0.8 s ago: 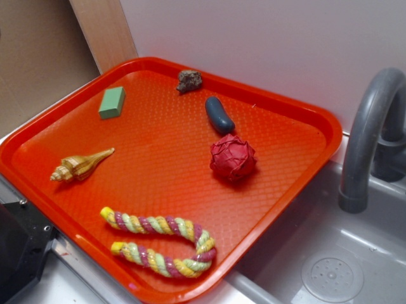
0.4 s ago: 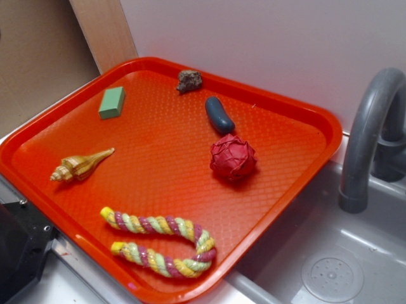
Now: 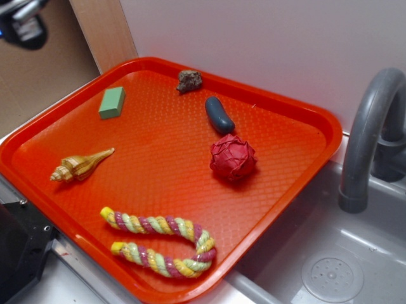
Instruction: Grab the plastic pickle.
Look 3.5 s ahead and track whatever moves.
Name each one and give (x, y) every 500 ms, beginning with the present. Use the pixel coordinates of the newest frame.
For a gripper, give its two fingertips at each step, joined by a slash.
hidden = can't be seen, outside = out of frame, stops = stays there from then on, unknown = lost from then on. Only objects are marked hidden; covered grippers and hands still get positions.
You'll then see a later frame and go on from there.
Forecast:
dark green plastic pickle: (219, 116) (219, 116) (219, 116) (219, 116) (219, 116) (187, 90) (155, 65) (129, 44)
robot's right gripper: (6, 33)/(33, 41) (74, 52)/(119, 46) (145, 88)/(197, 81) (186, 108)/(236, 103) (202, 115)/(248, 111) (209, 123)/(238, 122) (179, 104)/(205, 113) (131, 29)/(154, 40)

